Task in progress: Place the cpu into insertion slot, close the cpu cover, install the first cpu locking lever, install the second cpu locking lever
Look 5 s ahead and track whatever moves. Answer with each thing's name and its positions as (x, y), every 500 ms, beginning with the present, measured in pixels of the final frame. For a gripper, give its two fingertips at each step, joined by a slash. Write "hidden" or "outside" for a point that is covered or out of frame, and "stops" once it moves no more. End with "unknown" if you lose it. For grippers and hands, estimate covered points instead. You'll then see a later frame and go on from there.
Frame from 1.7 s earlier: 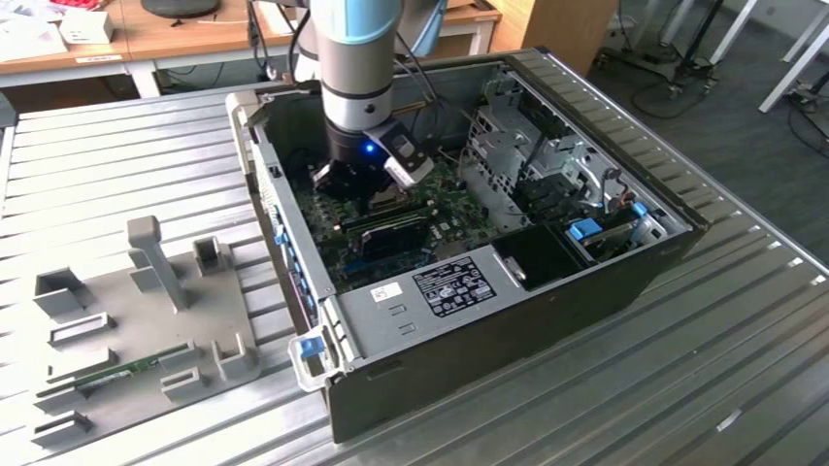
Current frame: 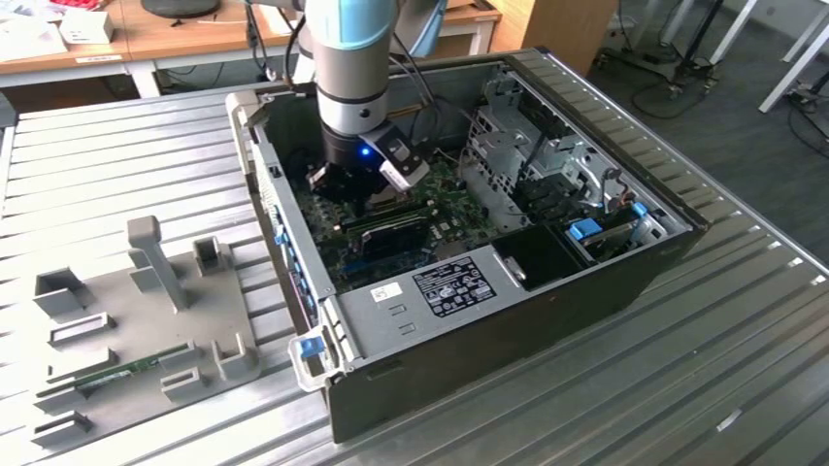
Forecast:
gripper: (360, 211)/(360, 211) (360, 211)/(360, 211) (360, 211)/(360, 211) (360, 213)/(360, 213) (360, 213)/(360, 213) (360, 211)/(360, 211) (360, 207)/(360, 207) (360, 202)/(360, 202) (360, 200)/(360, 200) (364, 199)/(364, 199) (376, 195)/(375, 196)

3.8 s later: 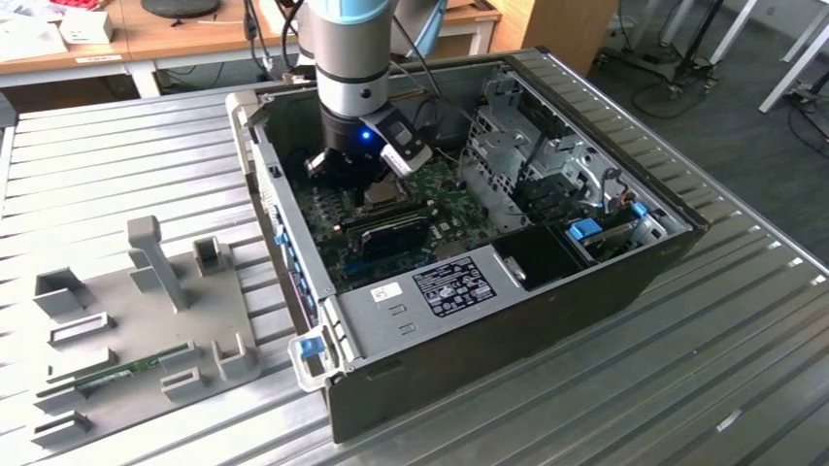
gripper: (360, 200)/(360, 200) (361, 200)/(361, 200) (371, 197)/(371, 197) (380, 194)/(380, 194) (386, 191)/(386, 191) (385, 187)/(385, 187) stops

